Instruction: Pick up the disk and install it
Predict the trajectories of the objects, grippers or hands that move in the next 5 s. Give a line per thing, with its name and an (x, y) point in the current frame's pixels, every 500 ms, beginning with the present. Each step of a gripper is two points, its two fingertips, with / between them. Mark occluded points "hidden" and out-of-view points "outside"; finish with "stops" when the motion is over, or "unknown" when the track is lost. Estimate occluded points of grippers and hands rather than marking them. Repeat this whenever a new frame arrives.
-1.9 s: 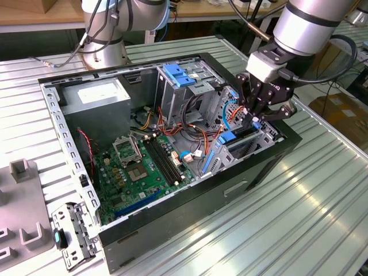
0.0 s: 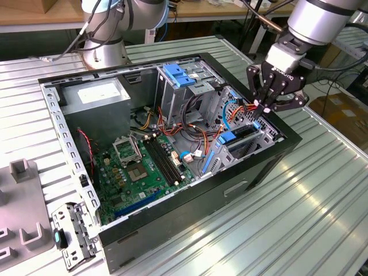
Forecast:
black SATA power connector with coloured wires: (256, 114) (257, 113) (258, 111) (260, 109) (261, 107) (263, 104) (264, 102) stops
gripper: (258, 115)/(259, 115) (259, 112)/(259, 112) (260, 111)/(260, 112) (261, 111)/(261, 111) (262, 109)/(263, 109) (264, 104)/(265, 104) (265, 101)/(265, 101) (264, 100)/(267, 101) stops

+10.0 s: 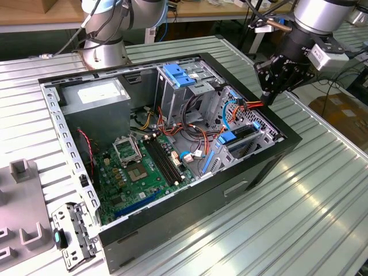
black SATA power connector with coloured wires: (266, 102) (266, 102) (265, 103) (264, 103) (264, 104) (263, 105) (262, 106) (262, 107) (261, 107) (260, 108) (259, 109)
gripper: (266, 101)/(268, 101) (265, 101)/(268, 101) (264, 102)/(267, 102) (264, 102)/(267, 102) (265, 102)/(267, 103) (262, 103)/(265, 104) (262, 104)/(265, 104) (262, 104)/(265, 105) (261, 105)/(264, 106) (261, 106)/(264, 106) (259, 107)/(262, 108)

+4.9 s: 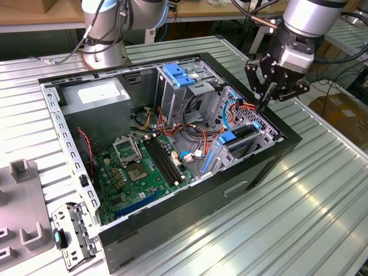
black SATA power connector with coloured wires: (259, 109) (258, 110) (257, 110) (256, 110) (256, 110) (256, 110) (256, 111) (255, 112) (253, 113) (252, 115) (250, 116)
gripper: (259, 106)/(262, 107) (258, 107)/(260, 108) (258, 108)/(260, 109) (258, 108)/(261, 110) (258, 109)/(260, 110) (258, 109)/(260, 111) (258, 109)/(260, 111) (256, 110)/(258, 112) (255, 111)/(257, 113) (252, 113)/(254, 115) (251, 114)/(254, 116)

